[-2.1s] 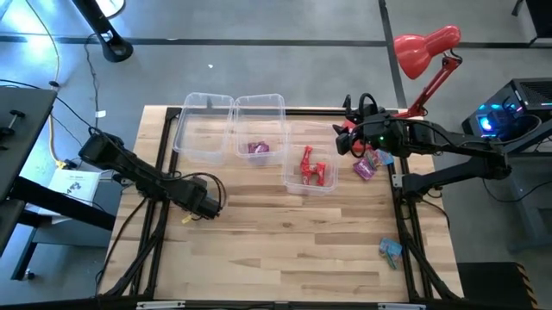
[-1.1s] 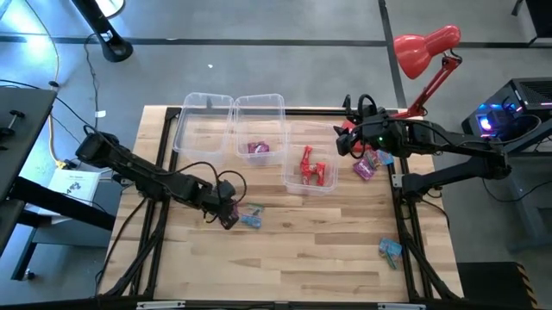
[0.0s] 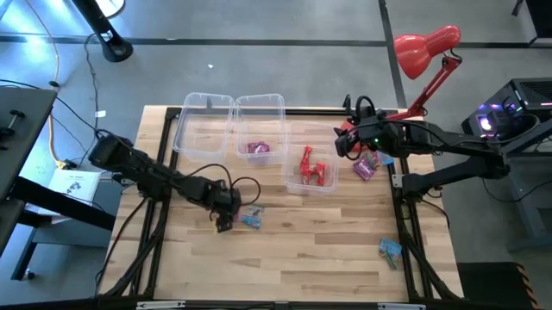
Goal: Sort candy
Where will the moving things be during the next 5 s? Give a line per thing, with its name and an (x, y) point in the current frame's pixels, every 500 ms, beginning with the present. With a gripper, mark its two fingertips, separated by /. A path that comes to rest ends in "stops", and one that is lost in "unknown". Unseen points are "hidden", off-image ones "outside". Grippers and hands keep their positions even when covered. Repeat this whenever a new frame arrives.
purple candy packet: (234, 213) (233, 214) (254, 141) (264, 135) (257, 129) (254, 127) (254, 127) (254, 127) (254, 127) hidden hidden
purple candy packet: (364, 169) (364, 169) (364, 169) (364, 169) (364, 169) (364, 169) (364, 169) hidden (348, 131) (328, 131) (304, 142)
robot's left gripper: (228, 204)/(230, 218) (237, 205)/(237, 206) (257, 142)/(258, 144) (264, 124)/(269, 135) (261, 131)/(267, 144) (262, 132)/(268, 144) (266, 131)/(272, 143) (266, 136)/(272, 148) (266, 136)/(272, 148) (286, 141)/(291, 155) (297, 138)/(296, 151)
robot's right gripper: (334, 129)/(347, 121) (333, 132)/(345, 123) (333, 131)/(345, 122) (335, 129)/(347, 120) (356, 146)/(369, 141) (366, 169)/(381, 170) (360, 166)/(373, 169) (360, 173)/(364, 174) (362, 155)/(362, 155) (318, 129)/(318, 129) (299, 149)/(299, 149)

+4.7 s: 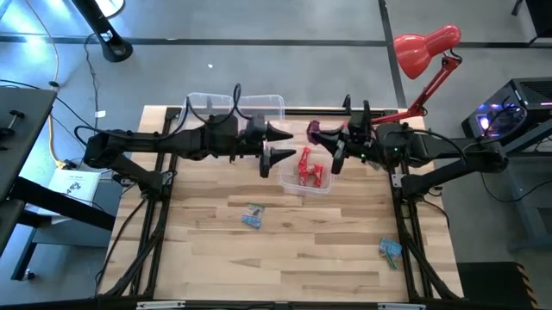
purple candy packet: (314, 132) (297, 148) (292, 151) (289, 150) (285, 140) (271, 128) (267, 135) (273, 147) stops
blue candy packet: (252, 216) (252, 216) (252, 216) (252, 216) (252, 216) (252, 216) (252, 216) (252, 216) (252, 216) (251, 211) (236, 177)
robot's left gripper: (293, 137)/(296, 151) (297, 143)/(295, 156) (298, 146)/(293, 160) (298, 154)/(296, 160) (292, 146)/(292, 148) (267, 127)/(268, 129) (256, 121)/(261, 130) (242, 190)/(241, 204) (253, 207)/(252, 221) (251, 209)/(251, 222) (244, 209)/(244, 209)
robot's right gripper: (313, 135)/(313, 134) (296, 150)/(296, 150) (296, 152)/(296, 151) (290, 157)/(290, 153) (296, 154)/(297, 149) (306, 150)/(308, 140) (309, 148)/(311, 137) (311, 149)/(313, 138) stops

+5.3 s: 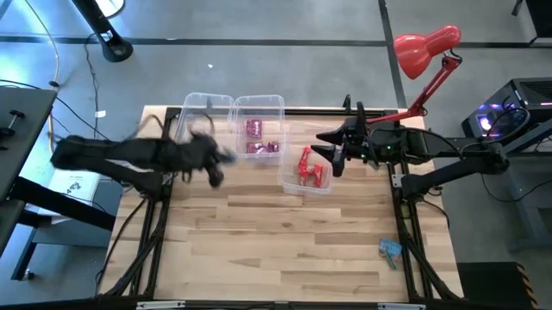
blue candy packet: (228, 157) (210, 131) hidden hidden hidden hidden hidden (211, 127) stops
blue candy packet: hidden hidden hidden hidden hidden hidden hidden (319, 113) (246, 113) (223, 115) (205, 123)
robot's left gripper: (231, 160)/(231, 160) (204, 126)/(208, 129) (218, 122)/(226, 127) (218, 108)/(224, 112) (221, 113)/(227, 117) (221, 113)/(227, 118) (223, 98)/(228, 104) (225, 97)/(229, 103) (221, 101)/(223, 110) (191, 92)/(192, 102) (185, 94)/(186, 102)
robot's right gripper: (312, 146)/(317, 136) (312, 139)/(318, 130) (337, 141)/(348, 137) (364, 149)/(376, 151) (375, 152)/(384, 155) (366, 162)/(372, 163) (361, 158)/(362, 158) (311, 113)/(311, 113) (247, 118)/(247, 118) (212, 116)/(212, 116) (204, 124)/(205, 123)

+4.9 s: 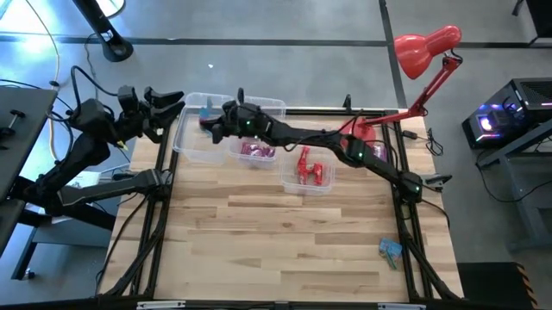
blue candy packet: (205, 116) (204, 148) stops
blue candy packet: (390, 251) (390, 251) (390, 251) (390, 251) (390, 251) (381, 254) (358, 260) (285, 170) (251, 145) (231, 139) (210, 133)
robot's left gripper: (184, 93)/(186, 102) (185, 94)/(187, 103) (187, 96)/(188, 106) (190, 96)/(192, 105) (194, 96)/(196, 105) (195, 97)/(197, 105) (189, 87)/(190, 96) (199, 86)/(201, 94) (192, 76)/(189, 85) (183, 77)/(178, 87) (186, 79)/(182, 89)
robot's right gripper: (202, 123)/(202, 123) (202, 118)/(209, 111) (272, 151)/(275, 138) (327, 214)/(333, 201) (377, 243)/(389, 234) (380, 262)/(392, 255) (365, 266)/(365, 266) (285, 171)/(285, 171) (221, 117)/(221, 117) (208, 117)/(212, 113) (207, 115)/(213, 106)

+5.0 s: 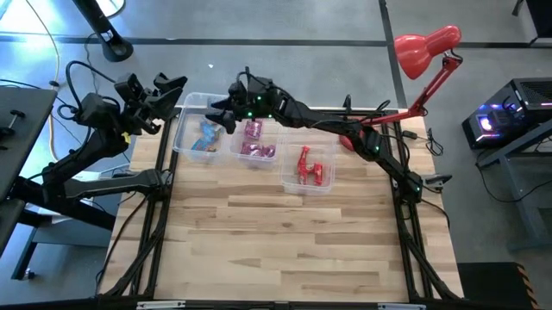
purple candy packet: hidden (377, 155) (377, 155) (377, 155) hidden hidden (377, 156) hidden hidden (343, 123) (283, 108)
robot's left gripper: (186, 79)/(182, 89) (195, 85)/(191, 94) (205, 90)/(203, 100) (208, 88)/(206, 98) (209, 82)/(211, 90) (210, 82)/(211, 90) (210, 82)/(212, 91) (210, 82)/(212, 91) (208, 82)/(210, 90) (207, 82)/(210, 92) (204, 88)/(205, 98)
robot's right gripper: (207, 115)/(213, 106) (260, 129)/(267, 115) (314, 133)/(327, 122) (359, 154)/(375, 149) (367, 160)/(383, 159) (362, 153)/(377, 154) (368, 150)/(382, 153) (364, 160)/(379, 162) (369, 173)/(371, 173) (348, 126)/(349, 126) (280, 113)/(281, 113)

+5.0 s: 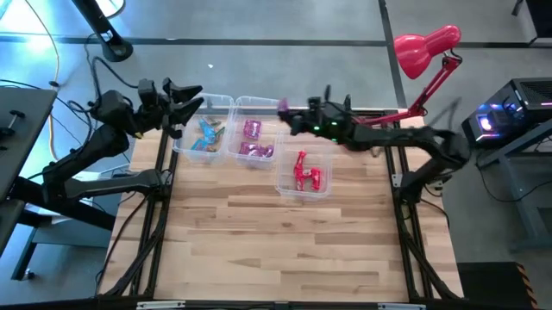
purple candy packet: (283, 108) (253, 130) (261, 144) stops
clear plastic container with red candies: (305, 163) (305, 163) (305, 163) (305, 163) (306, 149) (308, 140) stops
robot's left gripper: (204, 88)/(205, 98) (183, 88)/(184, 100) (189, 91)/(190, 103) (189, 86)/(193, 98) (190, 87)/(193, 99) (197, 112)/(198, 121) (206, 133)/(206, 133) (216, 149)/(216, 149) (224, 169)/(224, 169) (227, 183)/(227, 183) (228, 175)/(228, 175)
robot's right gripper: (280, 113)/(281, 113) (254, 120)/(261, 115) (273, 160)/(276, 149) (302, 205)/(302, 204) (301, 182)/(301, 182) (302, 171)/(302, 171) (311, 147)/(311, 147) (316, 149)/(316, 149) (317, 155)/(317, 155) (316, 178)/(316, 178) (337, 173)/(337, 173)

